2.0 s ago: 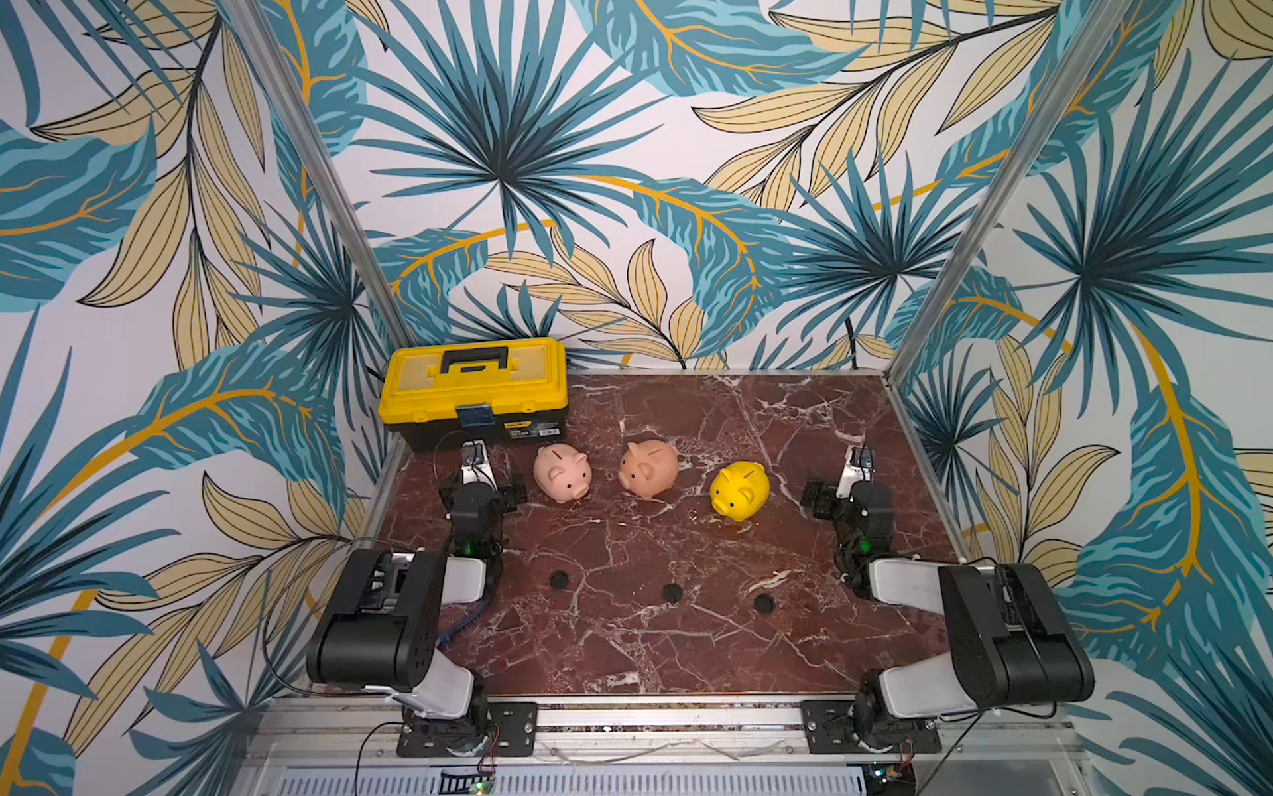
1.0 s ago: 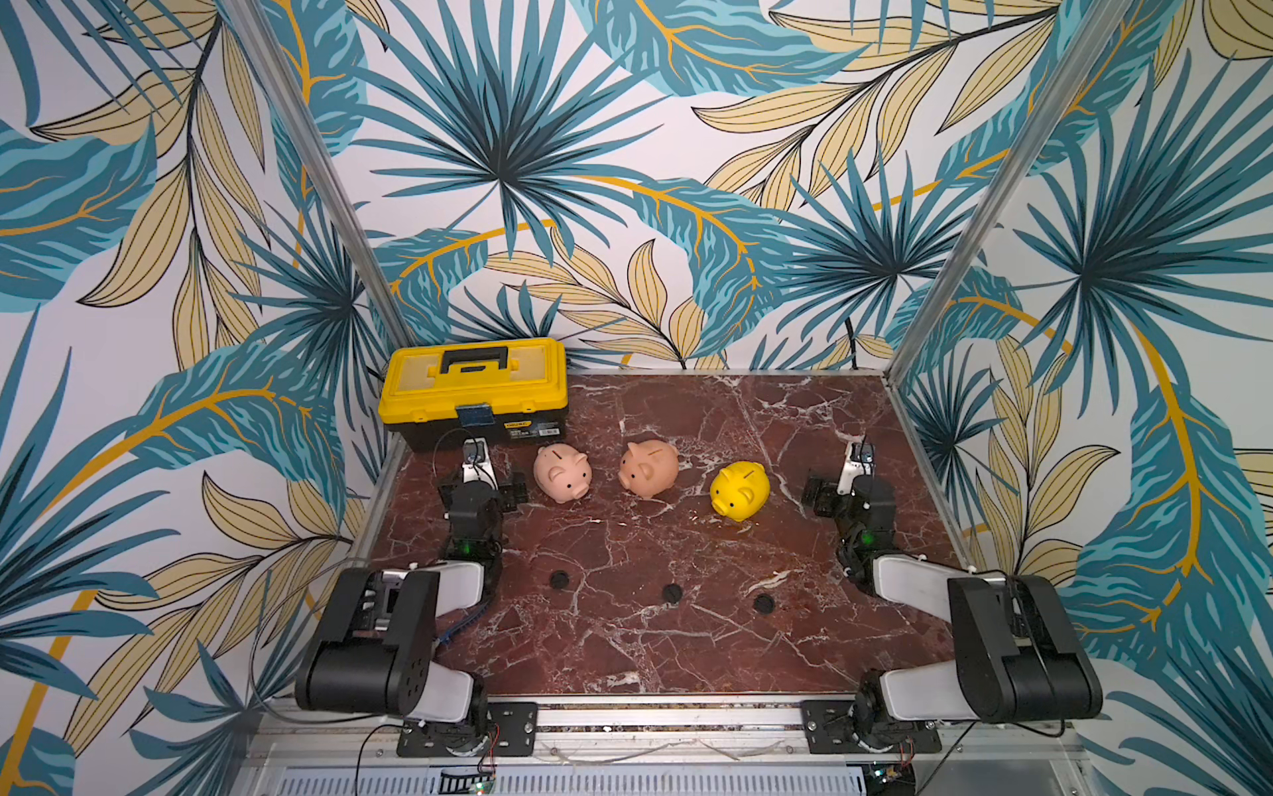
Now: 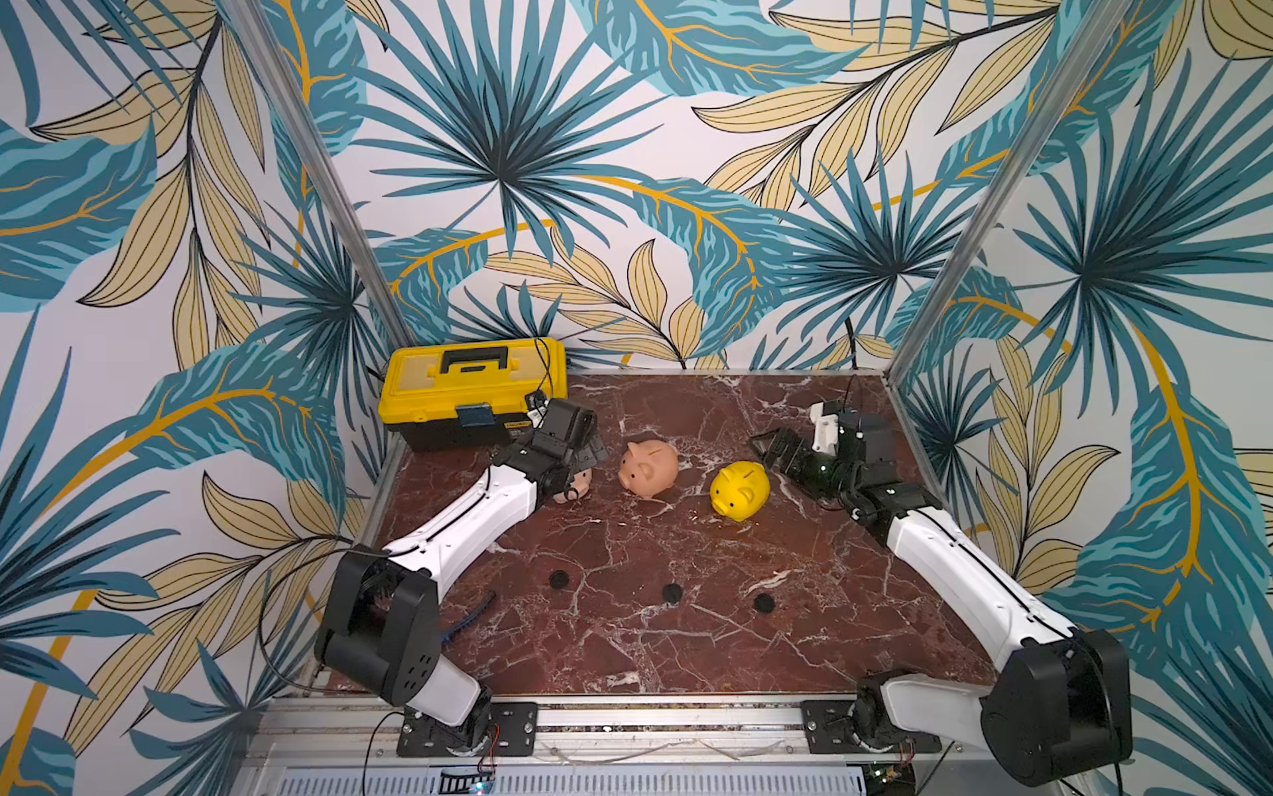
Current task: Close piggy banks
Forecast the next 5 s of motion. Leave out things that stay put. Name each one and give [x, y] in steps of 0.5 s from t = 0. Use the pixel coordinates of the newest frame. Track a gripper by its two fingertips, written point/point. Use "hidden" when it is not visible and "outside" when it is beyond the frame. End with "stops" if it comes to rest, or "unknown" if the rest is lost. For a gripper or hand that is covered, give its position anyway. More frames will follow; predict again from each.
light pink piggy bank: [563, 474] [563, 474] [563, 474] [567, 476] [567, 476] [567, 476] [583, 487] [607, 509] [616, 518] [609, 519] [599, 515]
robot's left gripper: [542, 460]/[589, 439] [549, 479]/[595, 458] [542, 477]/[586, 452] [544, 488]/[584, 459] [545, 488]/[587, 464] [546, 484]/[585, 468] [564, 489]/[604, 475] [585, 522]/[621, 508] [583, 529]/[621, 514] [578, 527]/[618, 512] [567, 521]/[608, 508]
robot's right gripper: [751, 441]/[781, 464] [723, 456]/[755, 474] [710, 464]/[743, 482] [708, 460]/[742, 477] [708, 460]/[742, 478] [706, 462]/[740, 479] [703, 467]/[738, 484] [697, 474]/[733, 490] [691, 482]/[728, 497] stops

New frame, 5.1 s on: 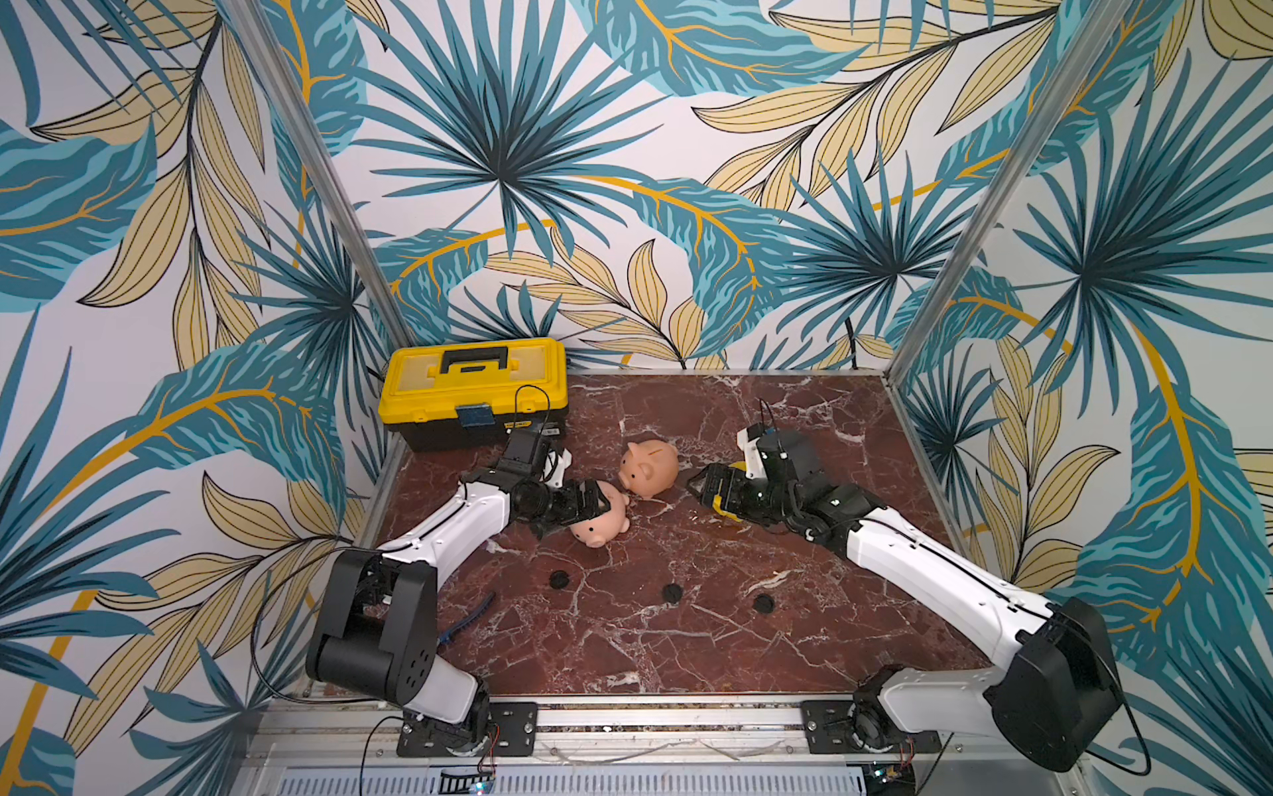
light pink piggy bank: [597, 513] [588, 513] [577, 513] [562, 513] [561, 512] [566, 513] [564, 510] [568, 513] [567, 516] [554, 514] [547, 510]
robot's left gripper: [565, 519]/[606, 506] [552, 518]/[596, 508] [543, 521]/[590, 511] [530, 529]/[579, 519] [529, 516]/[578, 507] [529, 515]/[578, 504] [539, 511]/[585, 499] [556, 530]/[601, 516] [564, 536]/[608, 520] [536, 524]/[581, 506] [509, 522]/[554, 500]
robot's right gripper: [688, 485]/[727, 498] [686, 484]/[725, 497] [684, 482]/[724, 495] [682, 485]/[722, 497] [673, 491]/[714, 502] [612, 536]/[650, 536] [603, 545]/[638, 545] [609, 540]/[644, 539] [616, 541]/[650, 542] [588, 565]/[616, 563] [557, 567]/[574, 566]

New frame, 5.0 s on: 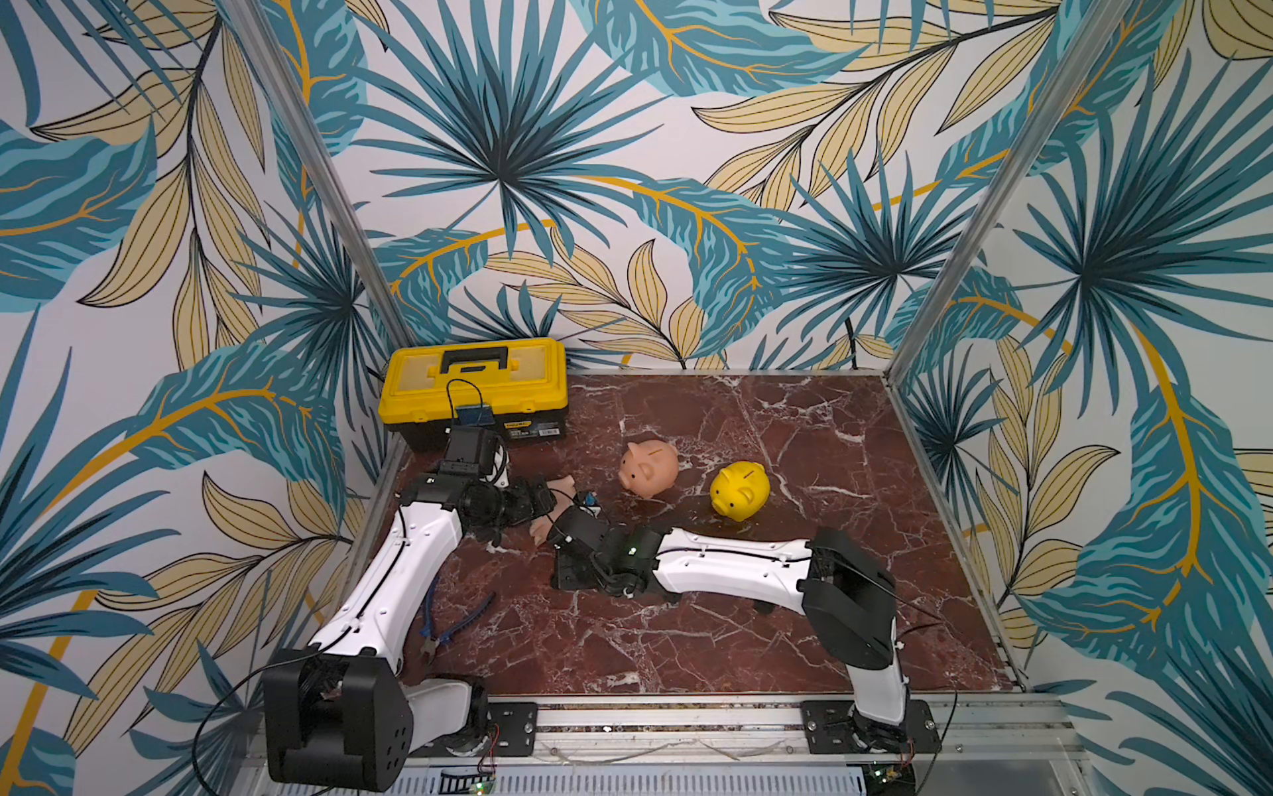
robot's right gripper: [556, 568]/[572, 567] [550, 573]/[559, 572] [549, 577]/[558, 577] [552, 581]/[562, 580] [603, 579]/[612, 579] [621, 570]/[638, 571] [627, 563]/[645, 565] [625, 566]/[637, 568] [626, 570]/[637, 572] [633, 563]/[643, 565] [633, 563]/[649, 565]

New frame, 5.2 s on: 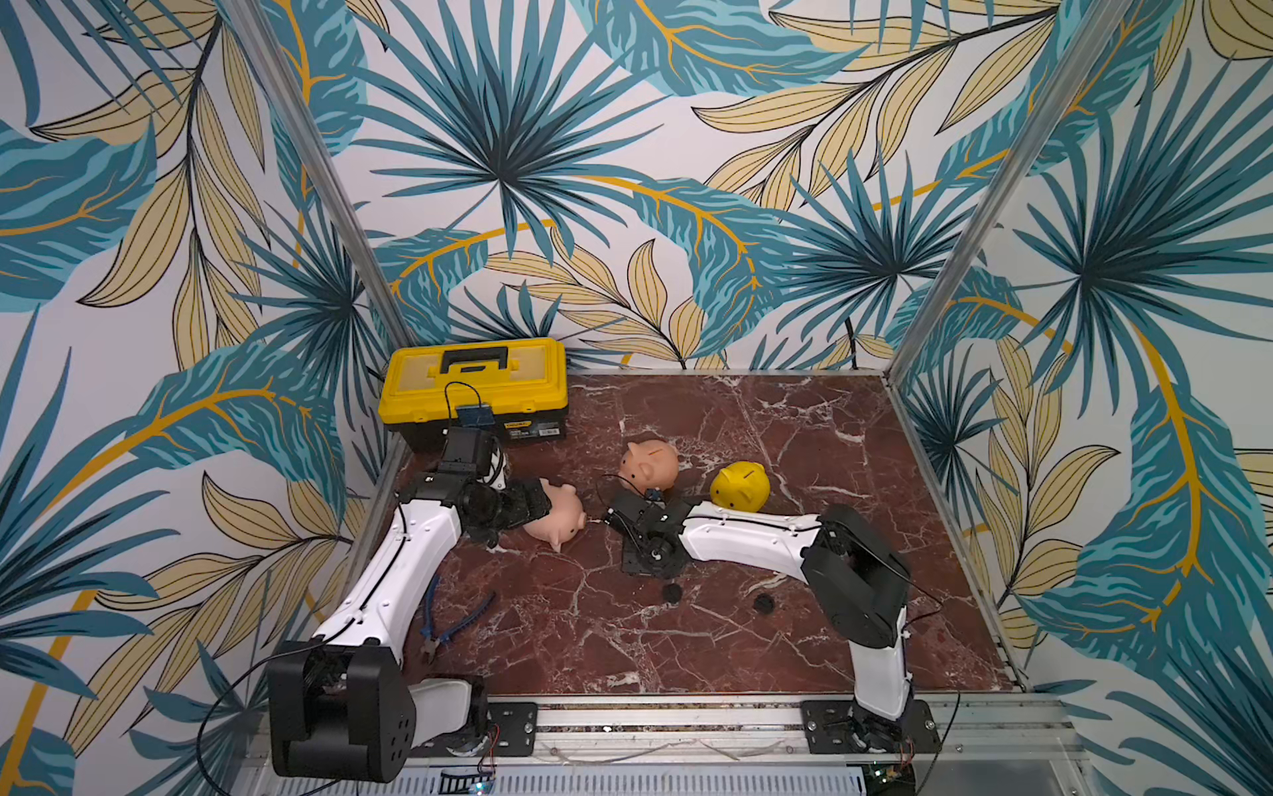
light pink piggy bank: [553, 511] [553, 511] [553, 511] [555, 513] [555, 513] [555, 515] [555, 515] [559, 521] [581, 537] [599, 537] [595, 538]
robot's left gripper: [503, 524]/[548, 504] [503, 524]/[548, 504] [503, 524]/[548, 504] [510, 525]/[555, 504] [520, 537]/[565, 509] [520, 529]/[558, 491] [525, 527]/[560, 487] [525, 527]/[563, 492] [555, 523]/[602, 513] [573, 509]/[621, 513] [566, 518]/[614, 525]
robot's right gripper: [637, 564]/[650, 565] [642, 565]/[650, 565] [644, 567]/[649, 567] [646, 563]/[647, 563] [649, 519]/[650, 519] [653, 517]/[653, 517] [652, 518]/[653, 518] [652, 519]/[653, 519] [657, 526]/[658, 526] [664, 535]/[665, 535] [666, 538]/[666, 538]

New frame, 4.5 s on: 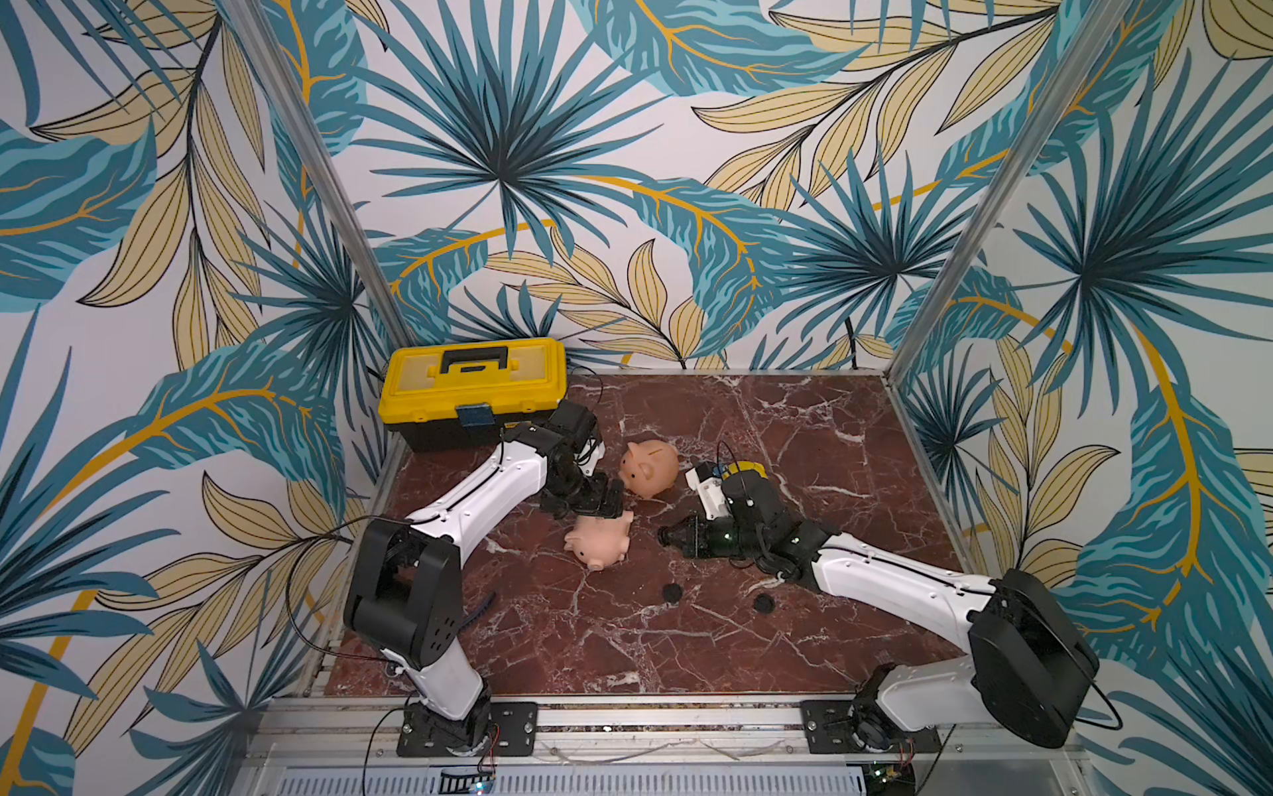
black round plug: [664, 535] [664, 538] [663, 538] [656, 534] [642, 535] [627, 536] [617, 533] [611, 531] stops
robot's right gripper: [664, 535]/[665, 535] [666, 538]/[666, 538] [665, 538]/[665, 538] [659, 533]/[659, 533] [643, 533]/[643, 533] [624, 533]/[624, 533] [617, 529]/[617, 528] [613, 529]/[613, 528] stops

